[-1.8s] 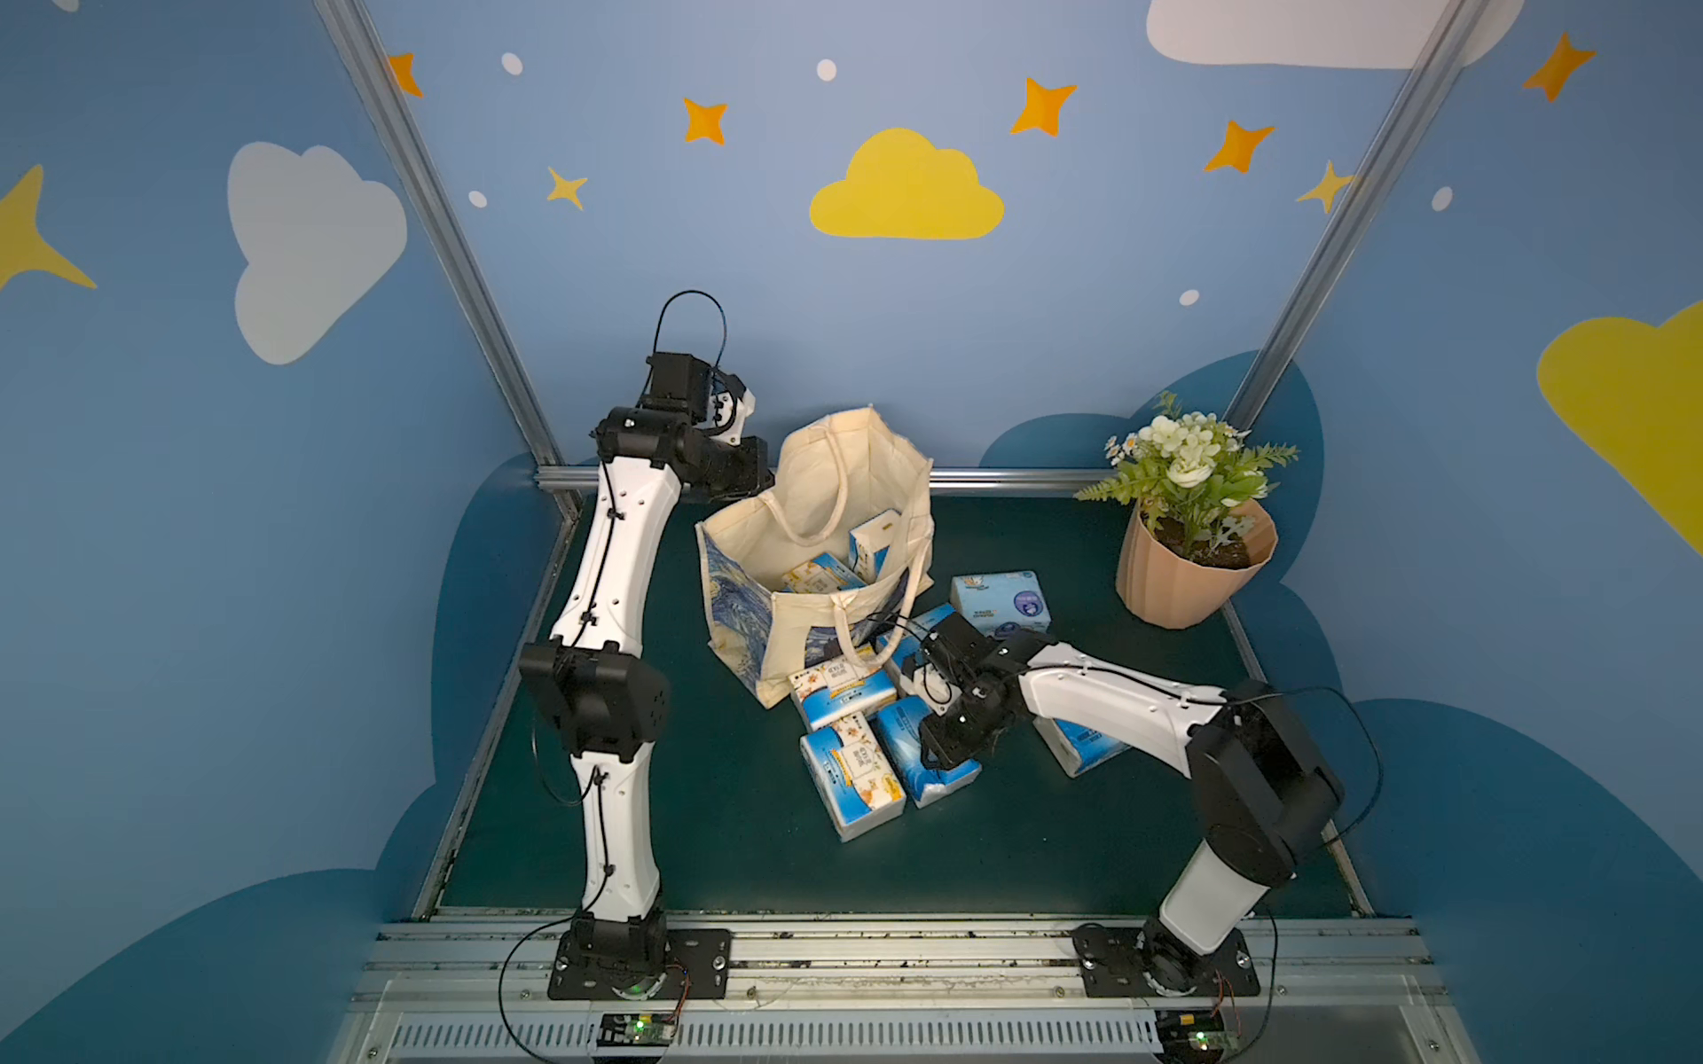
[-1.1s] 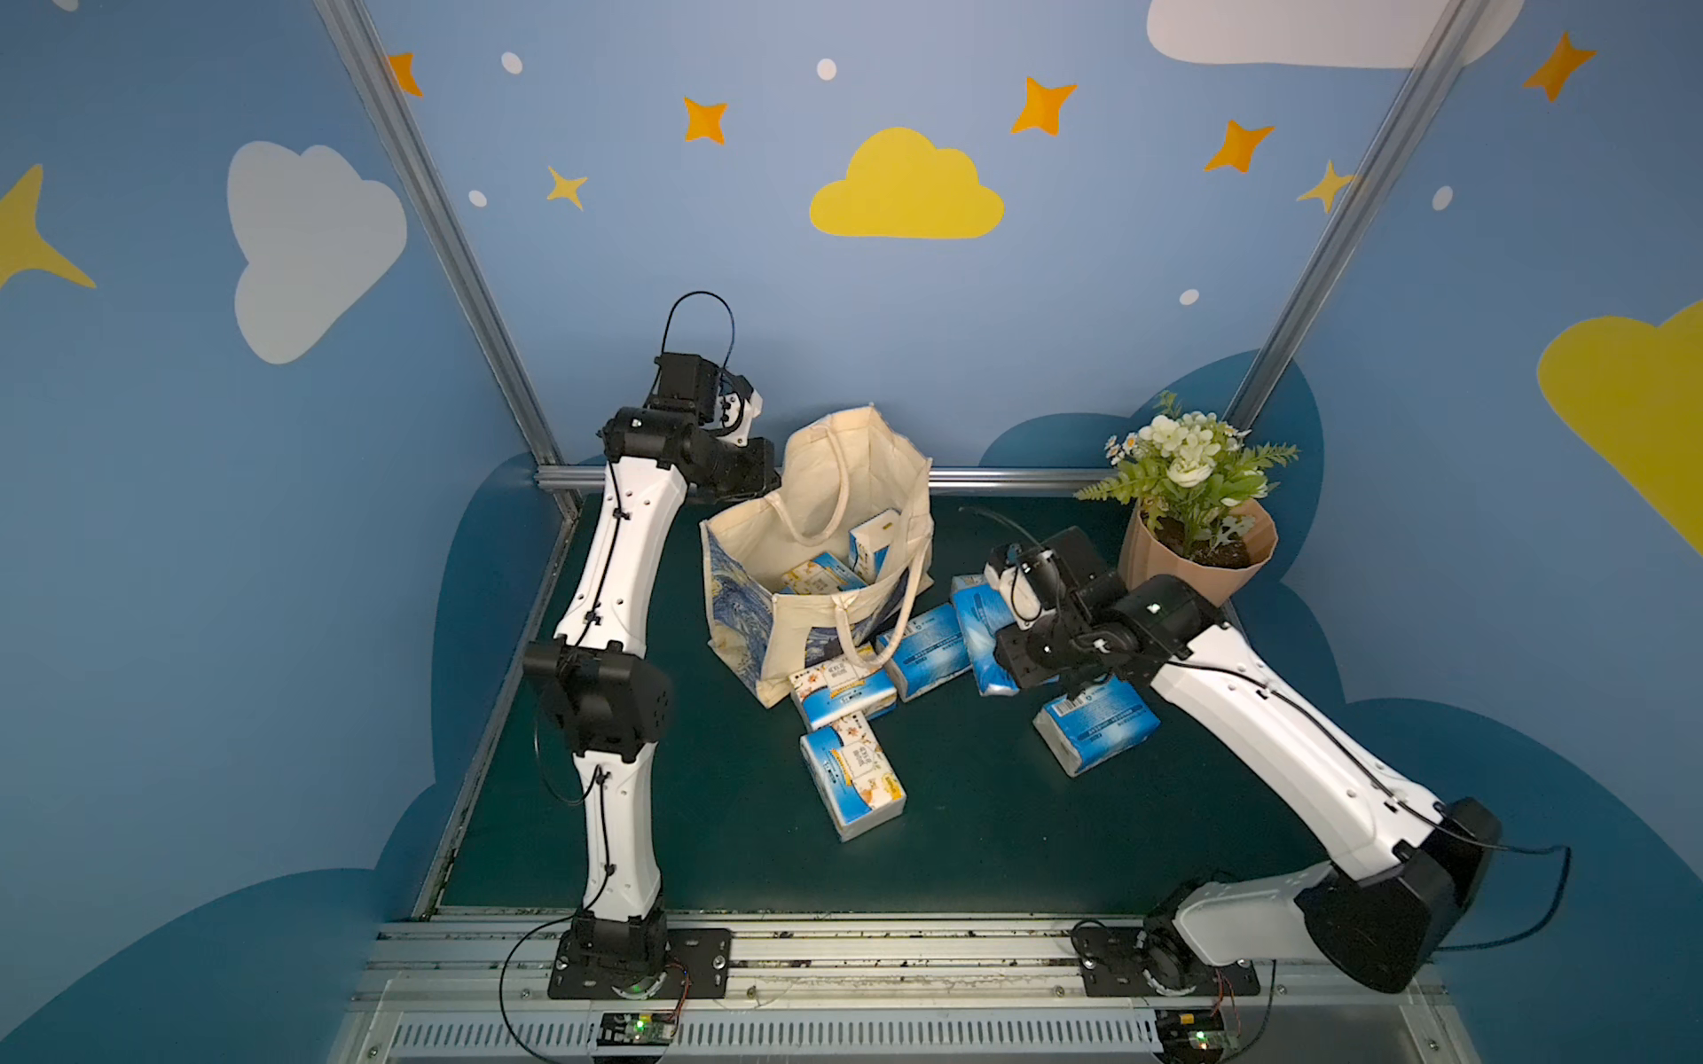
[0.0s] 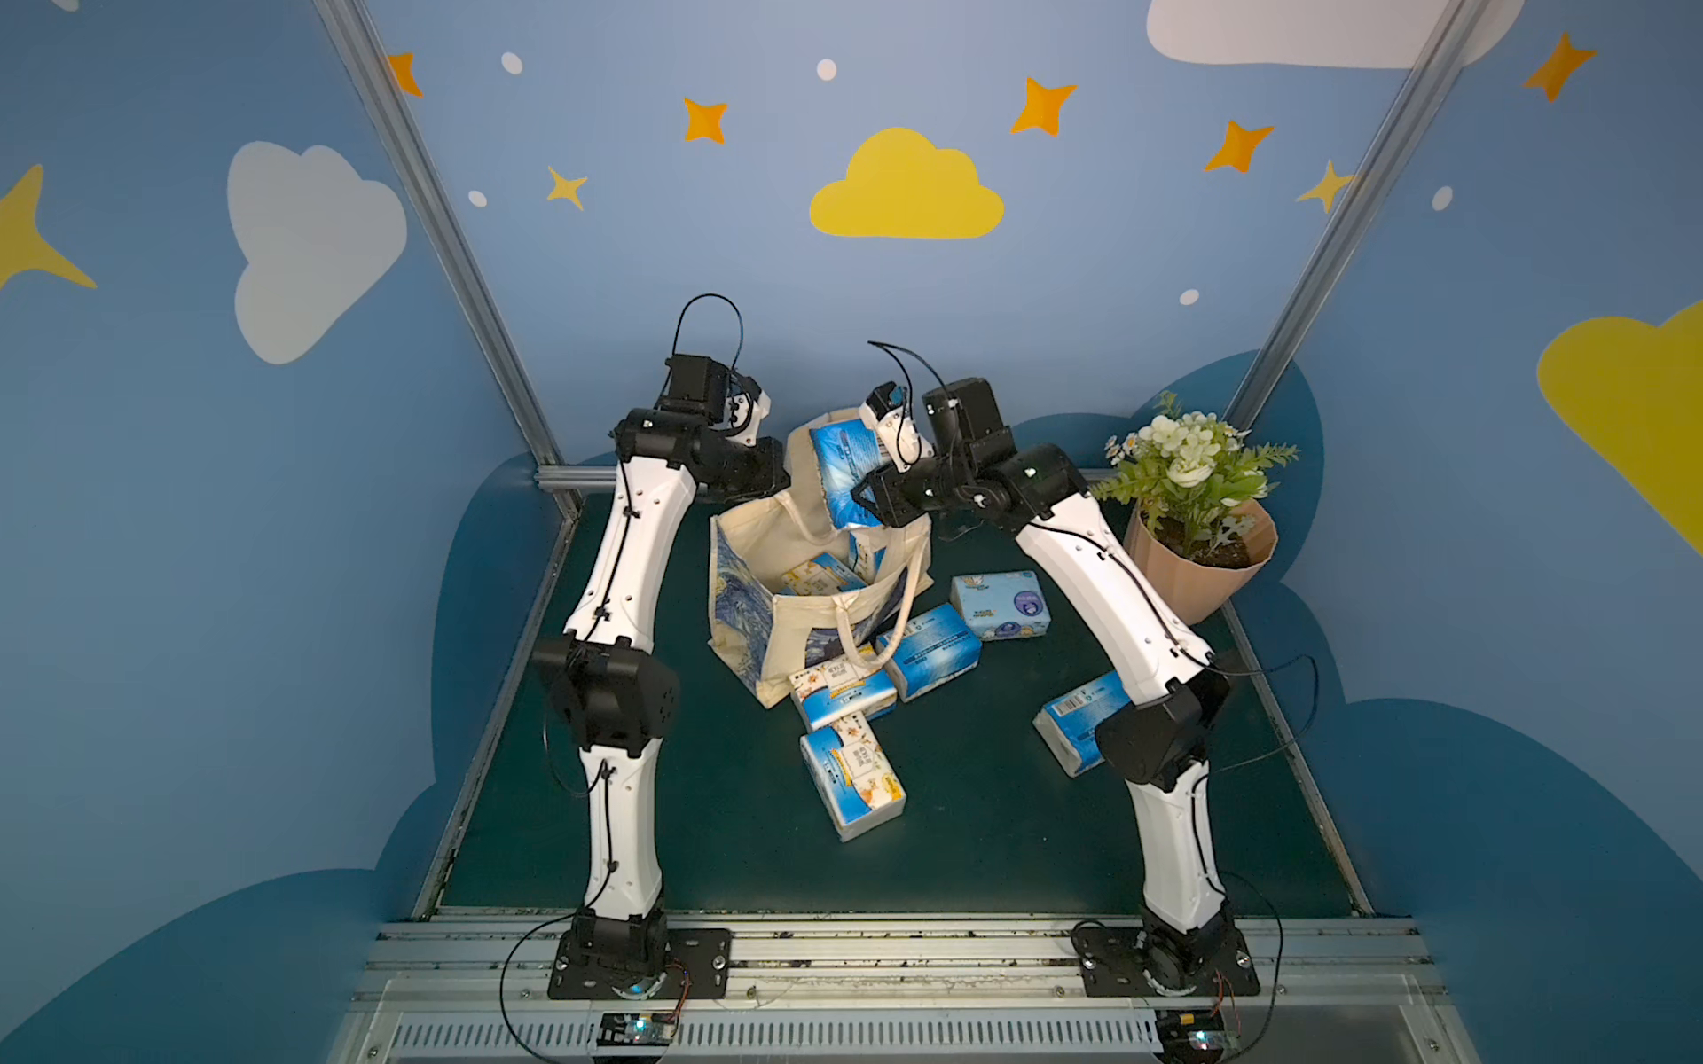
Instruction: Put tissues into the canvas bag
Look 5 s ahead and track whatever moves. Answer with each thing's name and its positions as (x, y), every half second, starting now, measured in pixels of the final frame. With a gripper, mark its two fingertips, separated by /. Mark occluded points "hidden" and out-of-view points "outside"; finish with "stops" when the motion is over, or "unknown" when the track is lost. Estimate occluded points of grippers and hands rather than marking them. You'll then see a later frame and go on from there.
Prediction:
blue tissue pack: (854, 473) (809, 575) stops
blue, white and orange tissue pack: (851, 777) (851, 777) (851, 777) (851, 777) (851, 777) (851, 778) (851, 779) (853, 782) (861, 781) (915, 750) (939, 537)
right gripper: (854, 495)/(889, 473) (851, 505)/(881, 481) (912, 589)/(946, 565) (923, 728)/(963, 701) (885, 789)/(927, 760) (854, 782)/(905, 754) (823, 775)/(883, 749) (827, 779)/(884, 755) (847, 781)/(899, 760) (909, 755)/(954, 731) (934, 553)/(971, 529)

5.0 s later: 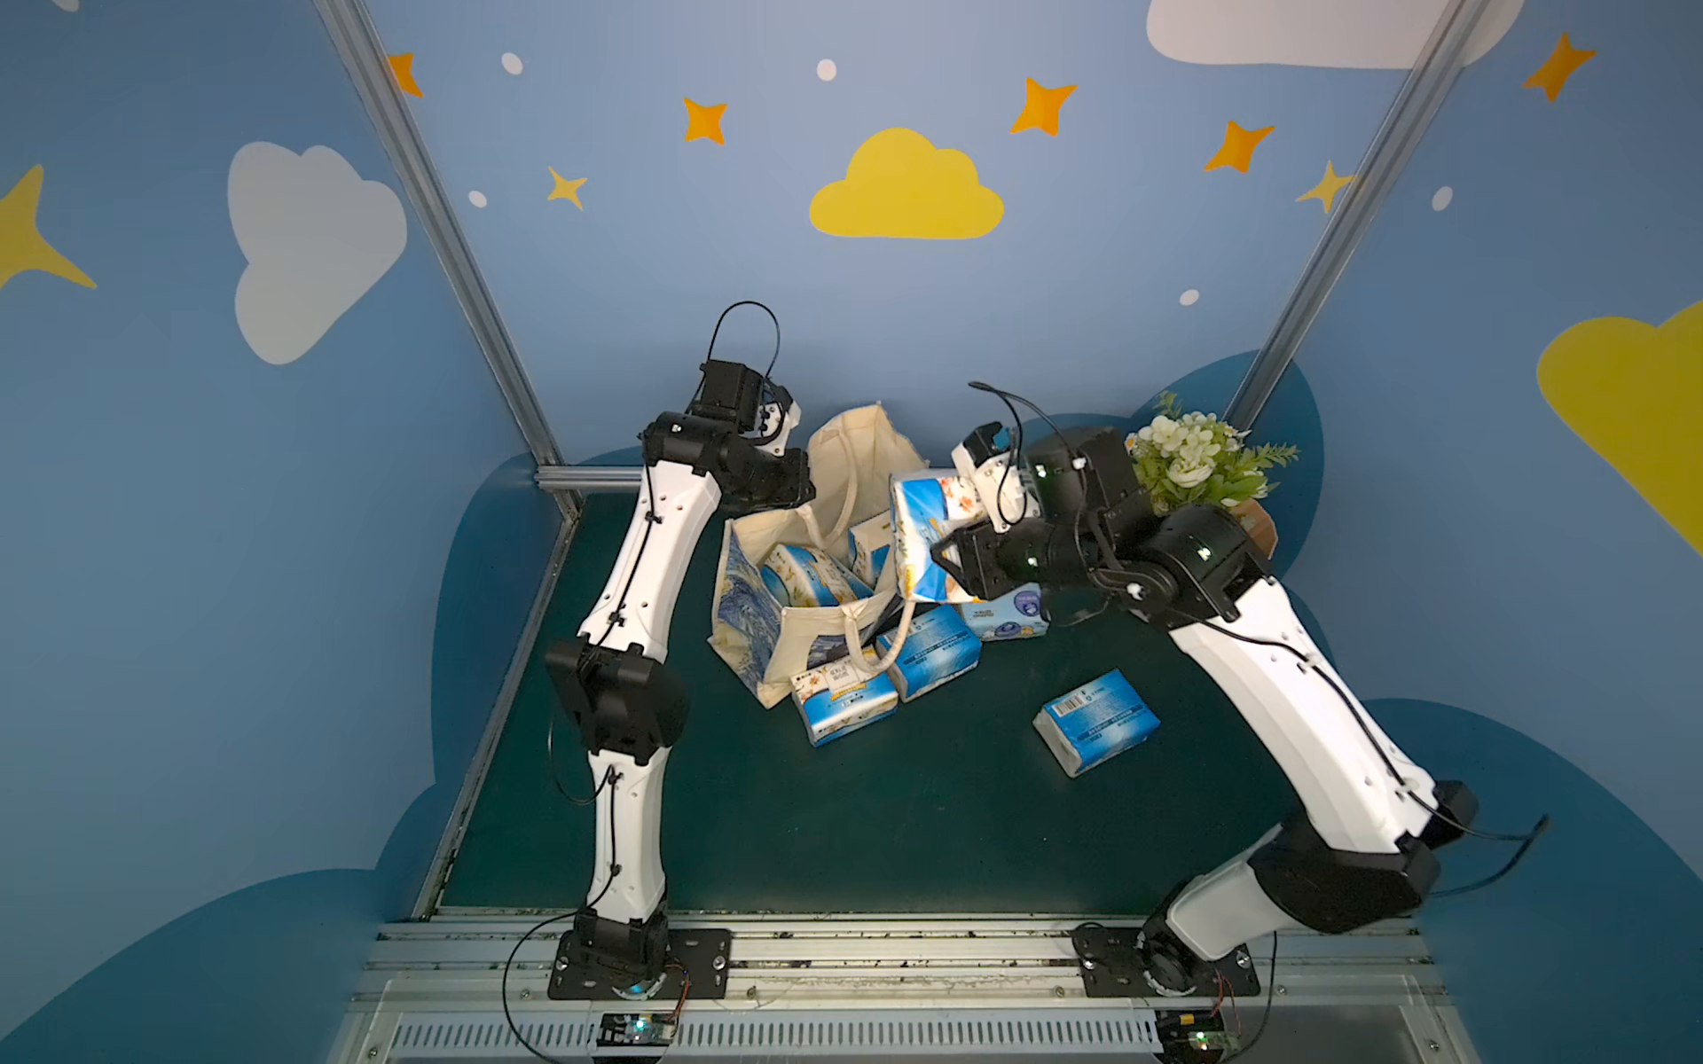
blue, white and orange tissue pack: (939, 537) (877, 507) (860, 567) stops
blue tissue pack: (1096, 721) (1096, 721) (1096, 721) (1096, 721) (1096, 721) (1096, 721) (1096, 721) (1096, 721) (1096, 720) (1088, 715) (1066, 695)
left gripper: (812, 489)/(812, 497) (826, 487)/(826, 495) (830, 484)/(830, 492) (833, 482)/(833, 491) (830, 461)/(825, 479) (793, 420)/(790, 463) (772, 442)/(772, 484) (761, 463)/(758, 495) (761, 484)/(759, 495) stops
right gripper: (934, 553)/(971, 529) (869, 526)/(904, 502) (870, 524)/(894, 497) (992, 519)/(1015, 500) (1076, 646)/(1127, 657) (1080, 656)/(1138, 672) (1078, 649)/(1136, 662) (1088, 662)/(1150, 684) (1101, 735)/(1165, 788) (1081, 697)/(1139, 746) (1063, 649)/(1121, 682)

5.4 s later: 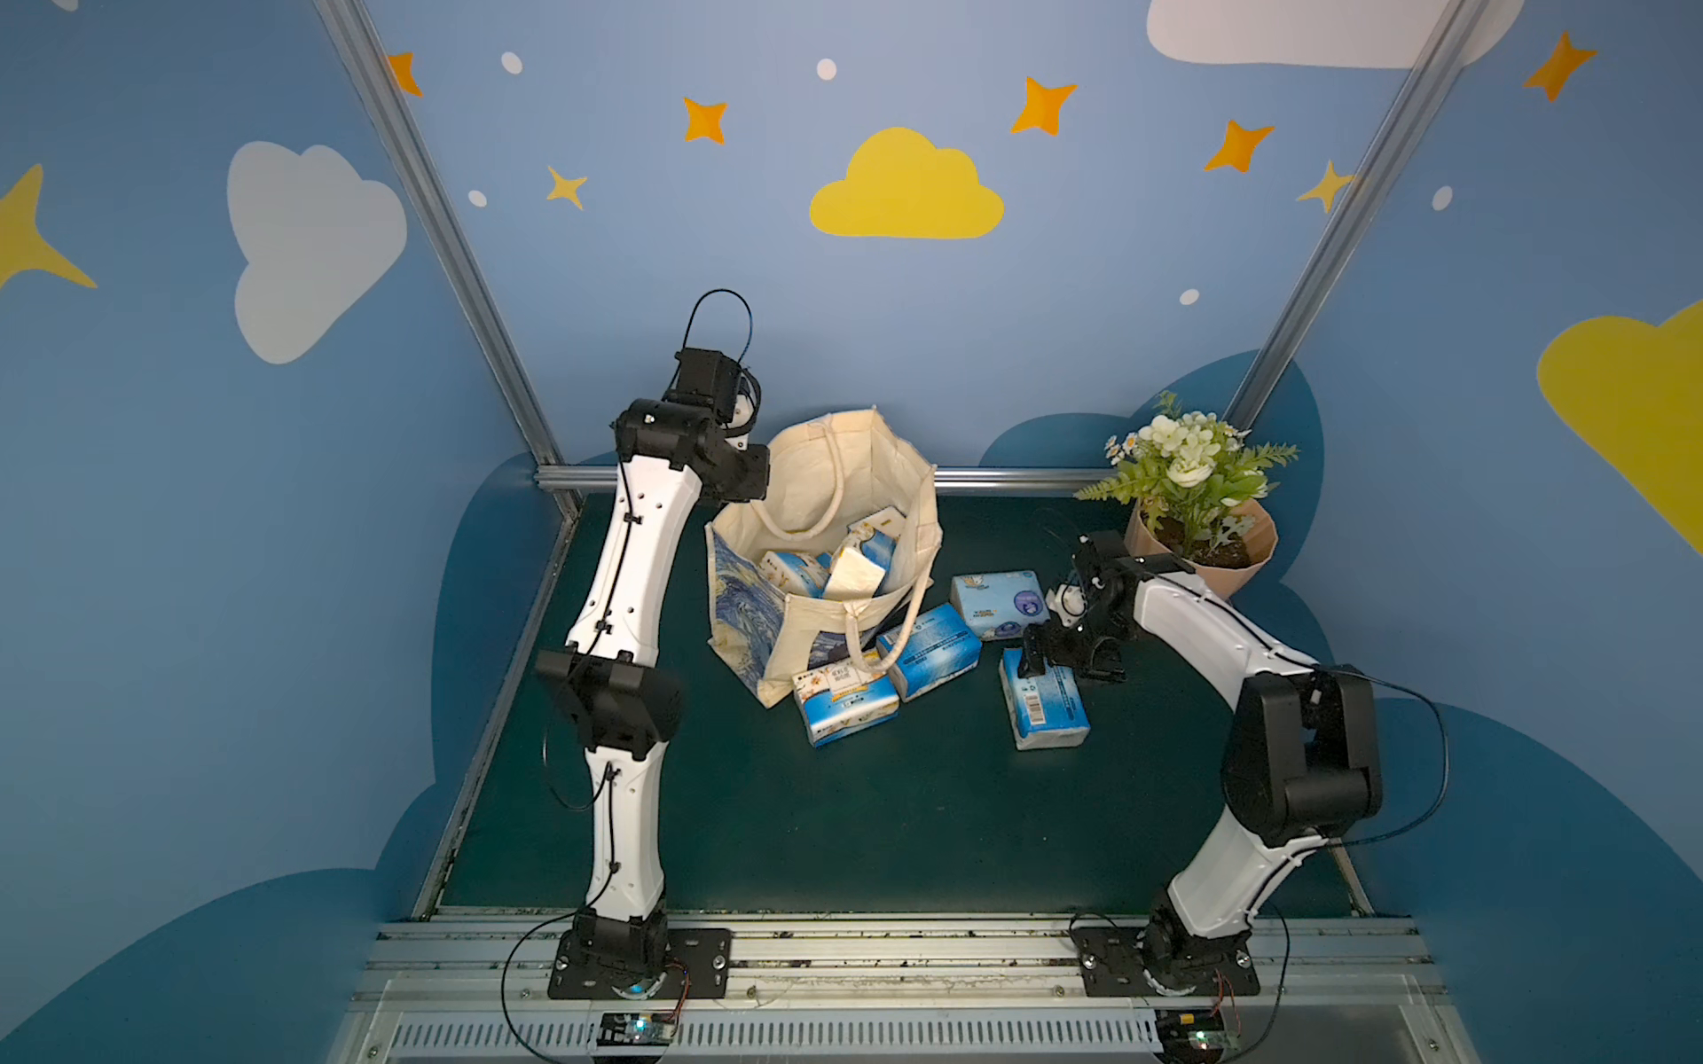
blue tissue pack: (1043, 697) (1030, 702) (1032, 702) (1035, 695) (1040, 607) (986, 492) (892, 467) (847, 495) (833, 500) stops
right gripper: (1022, 665)/(1091, 673) (1006, 694)/(1075, 692) (1003, 697)/(1075, 694) (1016, 699)/(1073, 689) (1024, 613)/(1075, 602) (965, 505)/(1015, 489) (876, 483)/(922, 467) (861, 478)/(900, 465) (915, 458)/(948, 454) (955, 517)/(999, 513) (973, 562)/(1024, 560)

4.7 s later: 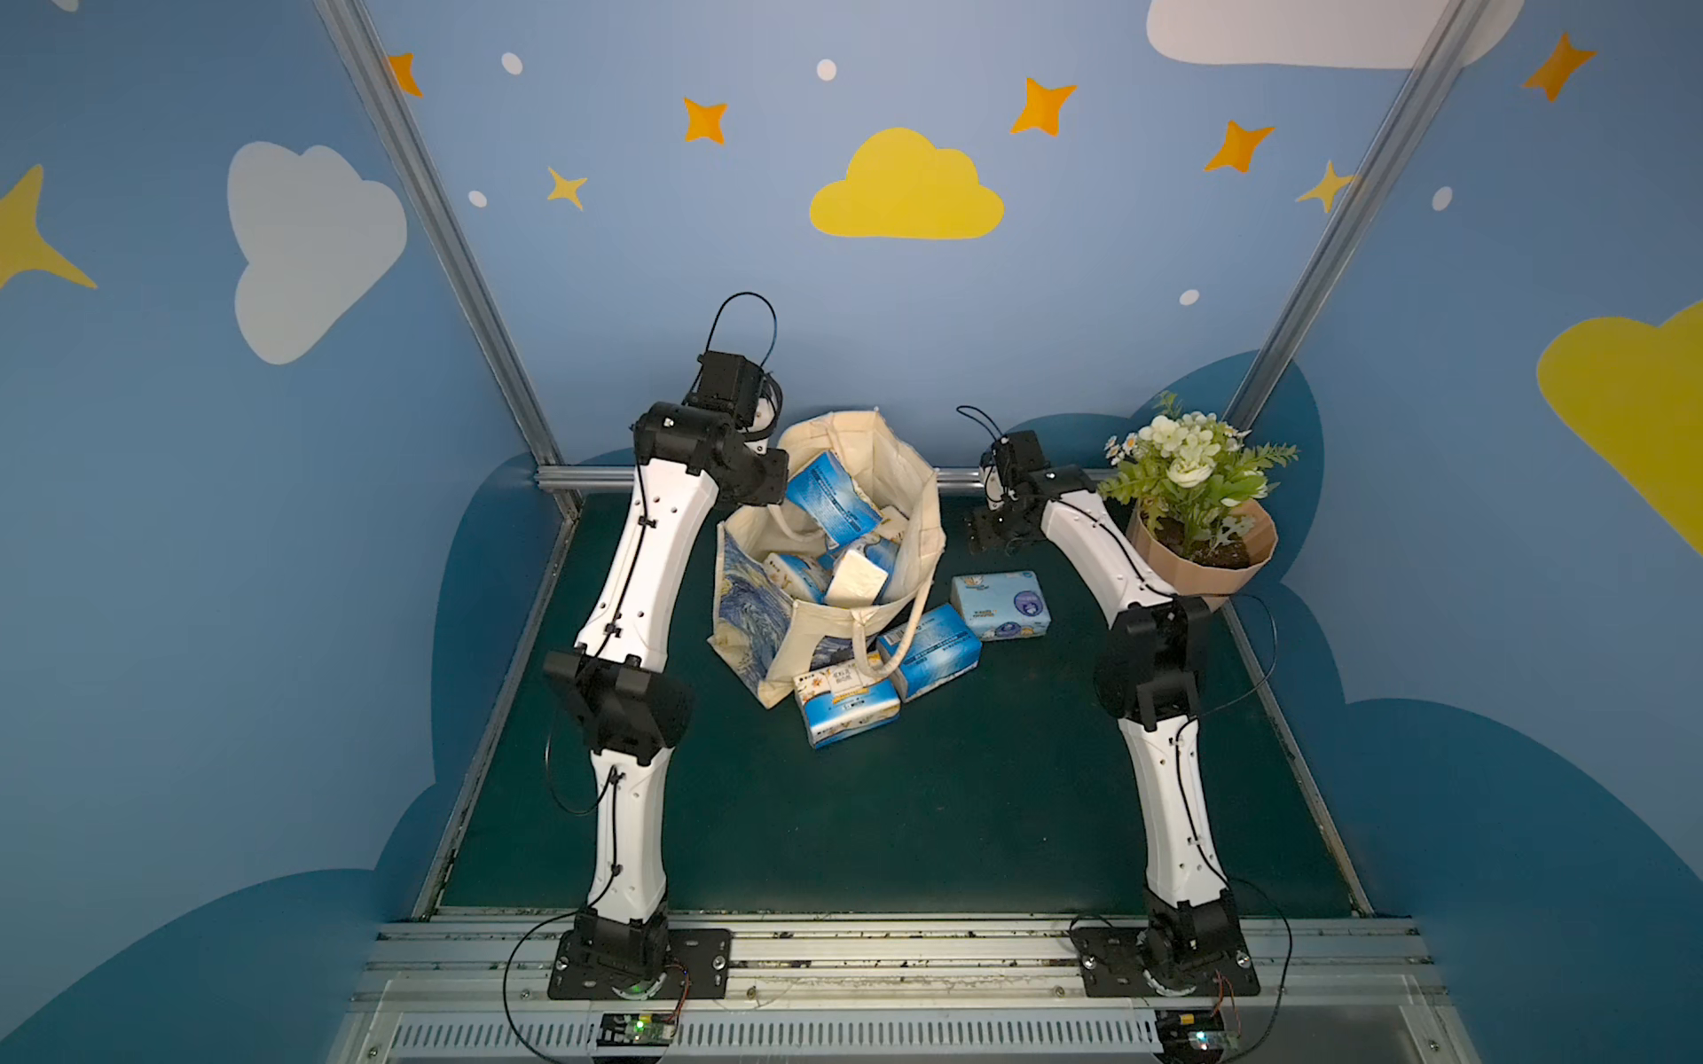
pale blue tissue pack with purple logo: (1001, 604) (1005, 614) (1036, 667) (1038, 670) (1038, 670) (1033, 661) (1022, 638) stops
right gripper: (971, 540)/(1019, 537) (974, 577)/(1027, 575) (1014, 617)/(1074, 617) (1055, 641)/(1112, 648) (1084, 708)/(1145, 717) (1063, 683)/(1123, 690) (1048, 627)/(1105, 636) (1012, 601)/(1072, 615) (992, 620)/(1058, 630) stops

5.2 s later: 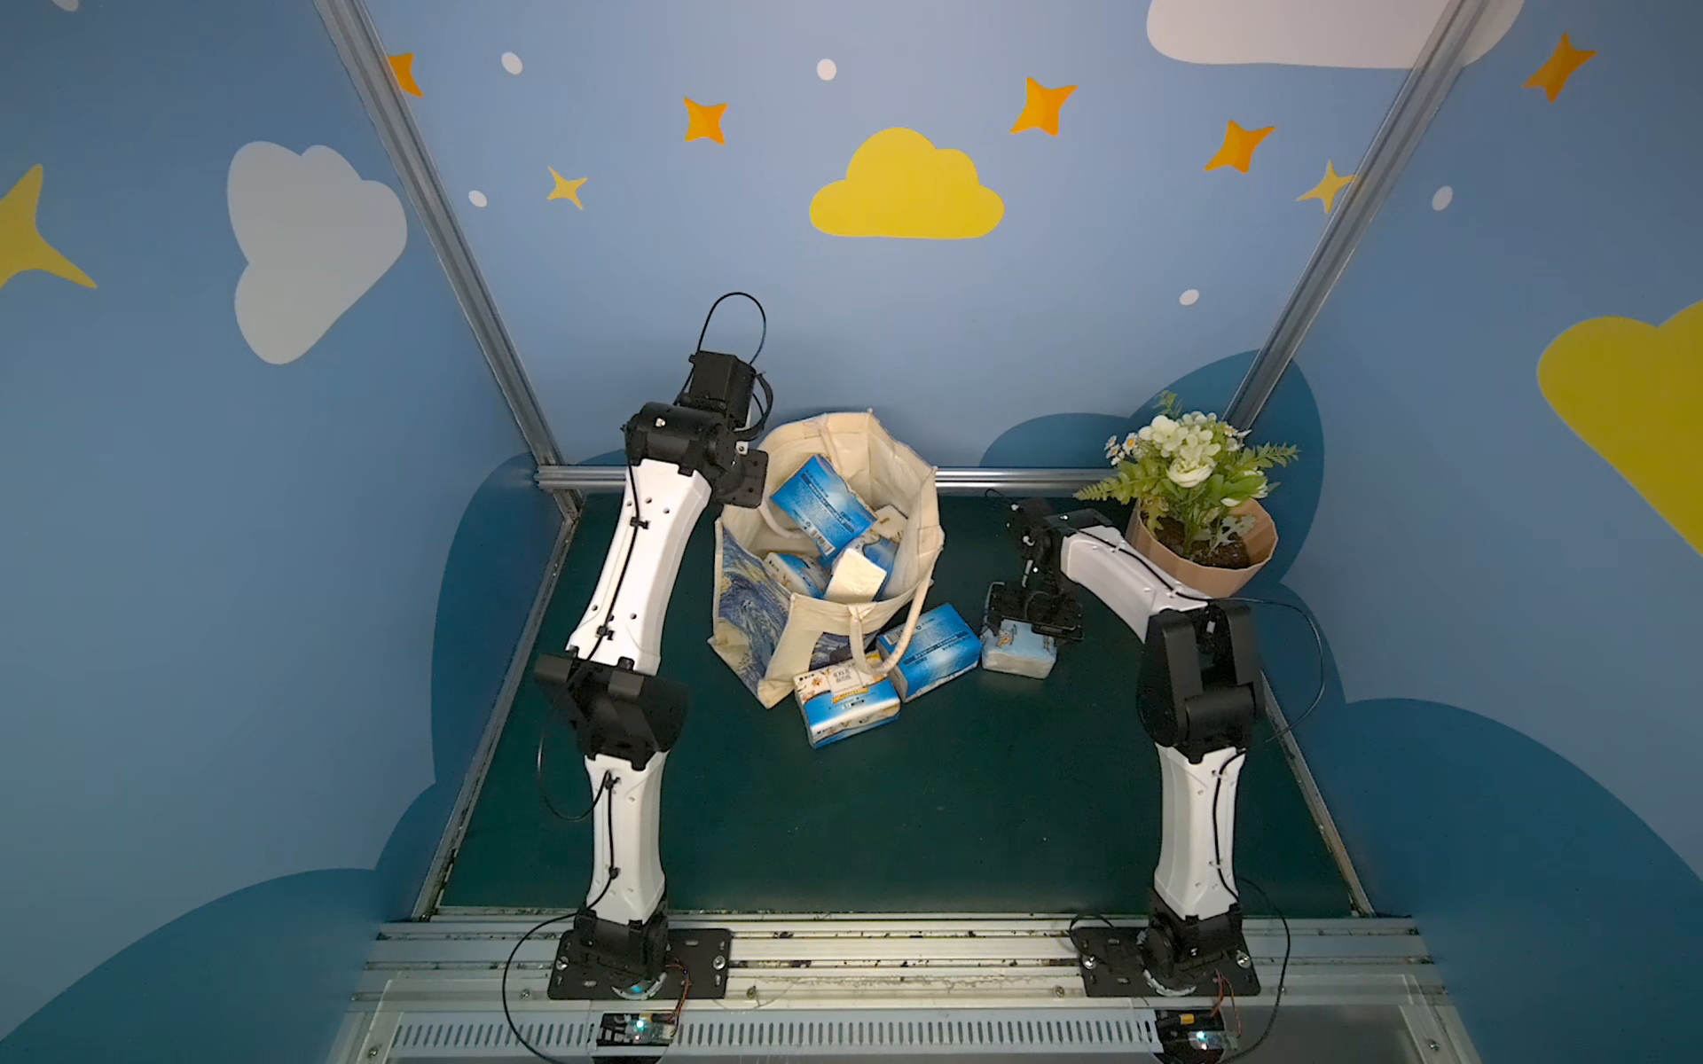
pale blue tissue pack with purple logo: (1019, 630) (1021, 632) (1022, 633) (1037, 614) (998, 490) (866, 507) (816, 546) stops
right gripper: (987, 622)/(1056, 630) (989, 628)/(1058, 636) (1006, 632)/(1059, 636) (1028, 614)/(1074, 614) (988, 513)/(1033, 505) (870, 496)/(907, 481) (905, 491)/(938, 479) (968, 544)/(1007, 543) (961, 567)/(1007, 573) (947, 597)/(999, 601) (949, 603)/(1002, 606)

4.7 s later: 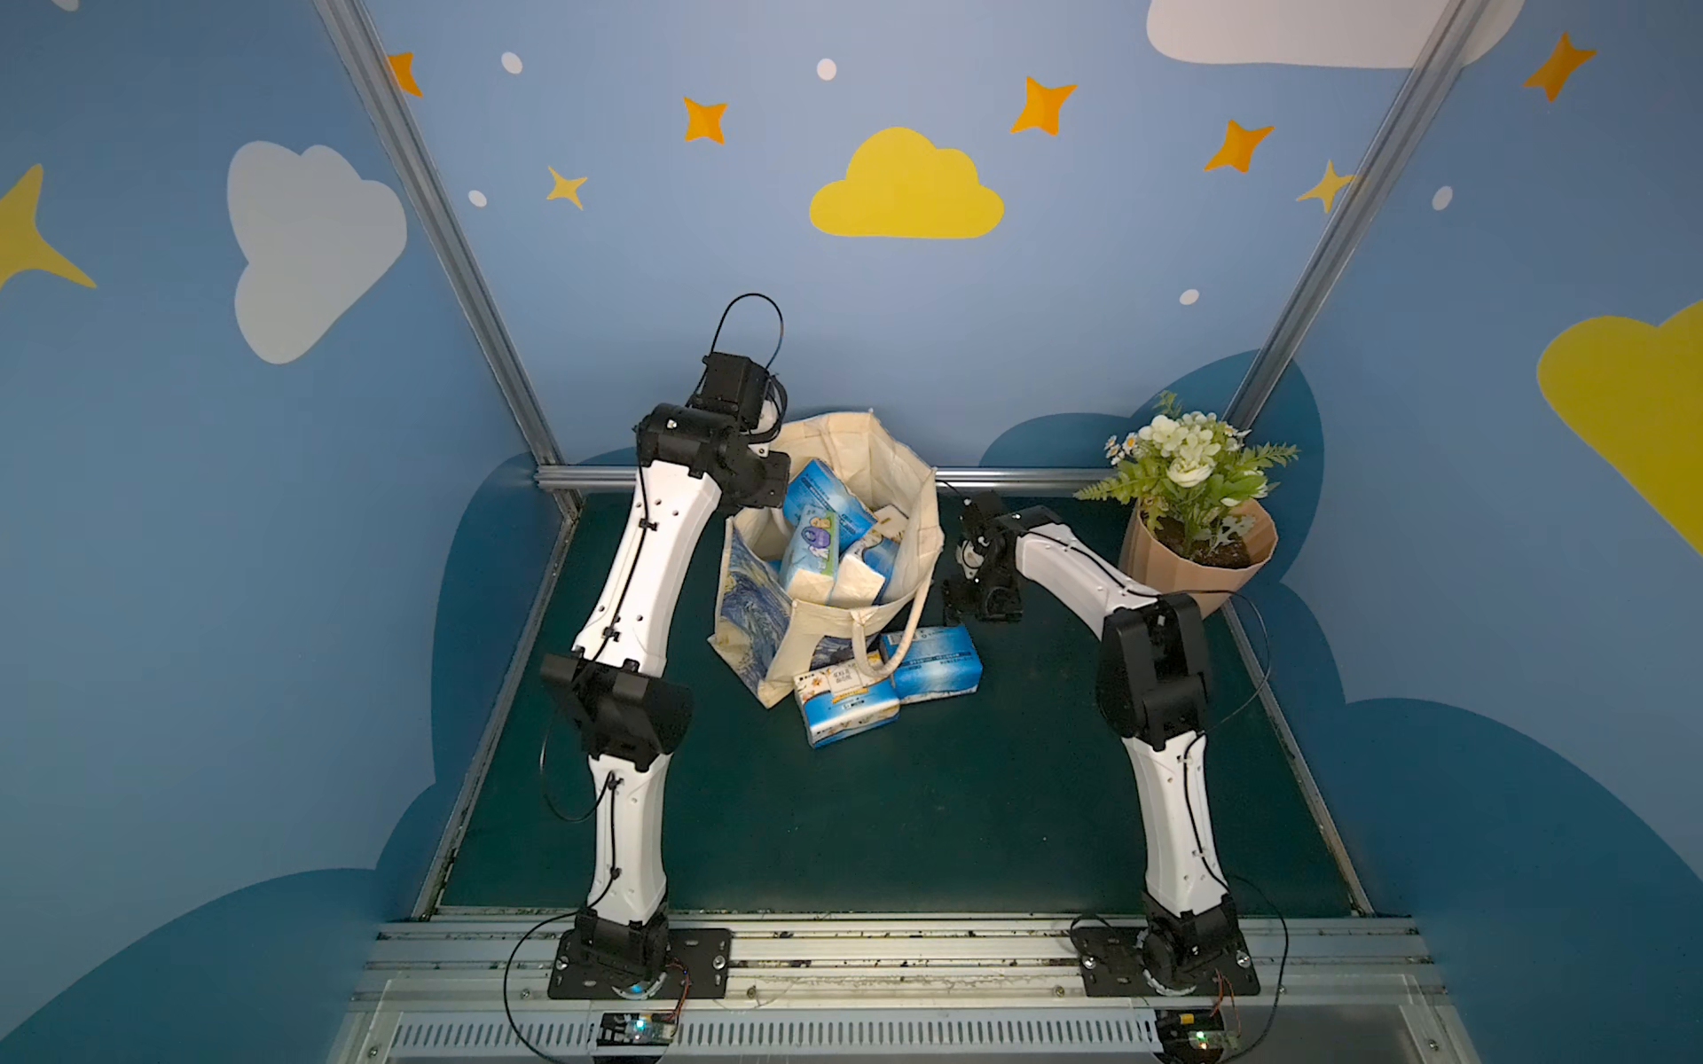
blue tissue pack: (931, 665) (936, 673) (942, 680) (942, 681) (940, 708) (939, 713) (939, 713) (939, 716) (959, 644) (972, 526) (862, 479)
right gripper: (947, 612)/(1001, 614) (950, 599)/(1003, 602) (952, 586)/(1006, 589) (963, 631)/(1017, 630) (979, 670)/(1036, 664) (956, 698)/(1016, 684) (923, 722)/(986, 701) (915, 726)/(979, 705) (944, 661)/(995, 639) (961, 549)/(1006, 530) (849, 497)/(891, 479)

